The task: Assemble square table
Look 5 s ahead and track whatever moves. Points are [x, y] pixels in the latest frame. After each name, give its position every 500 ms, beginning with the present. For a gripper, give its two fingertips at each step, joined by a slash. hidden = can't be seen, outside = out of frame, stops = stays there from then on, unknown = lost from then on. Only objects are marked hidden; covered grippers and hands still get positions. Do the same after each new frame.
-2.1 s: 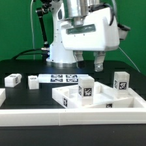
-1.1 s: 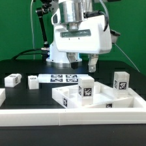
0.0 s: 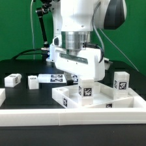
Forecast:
white square tabletop with attached legs: [94, 96] [93, 96] [93, 96] [93, 96] [92, 95] [88, 93] [87, 92] [86, 91] [84, 90] [80, 90] [76, 89]
gripper: [71, 86]/[84, 92] [70, 89]/[80, 94] [71, 91]/[72, 92] [70, 91]/[72, 92] [70, 91]/[71, 92] [62, 91]/[64, 91] [59, 91]/[61, 91] [57, 91]/[60, 91] [59, 94]/[61, 94] [60, 96]/[62, 96] [68, 98]/[69, 97]

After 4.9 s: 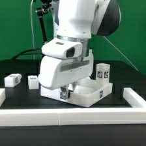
white square tabletop with attached legs: [77, 89] [73, 89] [77, 89] [89, 91] [99, 93] [103, 95] stops
gripper: [66, 97]/[67, 97] [68, 99]/[68, 98] [84, 99]/[84, 98] [94, 101]/[94, 100] [109, 106]/[108, 105] [111, 107]/[111, 106] [109, 105]/[106, 97] [95, 88]/[95, 80] [86, 87]/[89, 80] [68, 84]/[81, 78] [60, 82]/[79, 78]

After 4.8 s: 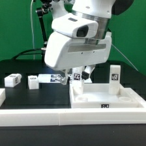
gripper: [66, 83]/[83, 79] [32, 75]/[55, 72] [23, 77]/[46, 74] [24, 77]/[45, 74] [24, 78]/[45, 75] [24, 80]/[44, 77] [24, 83]/[44, 80] [22, 84]/[41, 81] [19, 86]/[38, 84] [21, 86]/[40, 85] [27, 86]/[36, 85]

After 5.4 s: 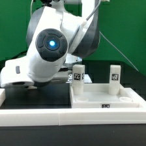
white table leg with tags: [33, 82] [33, 75] [34, 67] [34, 66] [33, 68] [33, 71] [38, 72] [45, 72] [56, 71] [73, 69] [95, 68]
gripper: [27, 86]/[36, 85] [28, 78]/[37, 77] [28, 71]/[37, 70] [29, 65]/[39, 64] [28, 67]/[38, 67] [27, 68]/[37, 68] [30, 65]/[40, 66] [37, 64]/[48, 65] [48, 61]/[59, 62] [67, 62]/[78, 61] [86, 59]/[97, 59]

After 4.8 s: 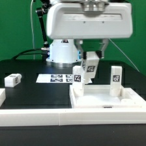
white table leg with tags: [90, 68] [103, 69] [115, 70] [114, 76] [112, 79] [127, 81] [128, 82] [130, 84] [130, 85] [130, 86] [130, 88]
gripper: [86, 59]/[97, 58] [90, 60]/[101, 59] [113, 61]/[124, 61] [111, 63]/[122, 63] [108, 65]/[120, 66] [123, 67]/[133, 67] [123, 68]/[134, 68] [130, 69]/[139, 69] [127, 73]/[137, 73] [128, 77]/[138, 77] [122, 77]/[143, 77]

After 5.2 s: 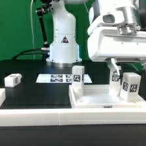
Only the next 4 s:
gripper: [122, 77]/[143, 77] [124, 71]/[145, 71] [124, 76]/[145, 74] [121, 78]/[142, 74] [114, 79]/[137, 76] [119, 81]/[136, 78] [123, 81]/[133, 79] [122, 81]/[134, 80] [123, 80]/[135, 81]

